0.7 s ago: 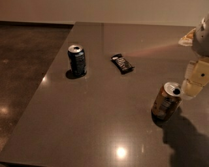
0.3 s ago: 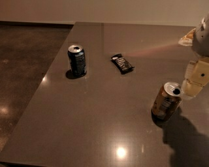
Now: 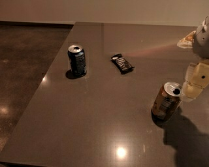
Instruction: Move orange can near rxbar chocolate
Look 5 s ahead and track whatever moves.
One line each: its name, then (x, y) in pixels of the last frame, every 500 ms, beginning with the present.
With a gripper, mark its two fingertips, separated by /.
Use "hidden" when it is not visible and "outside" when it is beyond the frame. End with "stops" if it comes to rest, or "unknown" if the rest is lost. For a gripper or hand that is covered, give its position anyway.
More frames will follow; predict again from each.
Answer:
orange can: (167, 102) (167, 102) (167, 102) (166, 99) (162, 90) (158, 81) (153, 76) (148, 71) (143, 67) (139, 65) (137, 65)
robot gripper: (183, 99)/(177, 45) (182, 108)/(174, 55) (177, 113)/(168, 64) (170, 111)/(161, 69) (163, 98)/(157, 66) (156, 85)/(153, 64) (150, 77)/(148, 60) (145, 72)/(144, 56) (139, 67)/(140, 52) (134, 66)/(135, 51) (133, 68)/(135, 49)

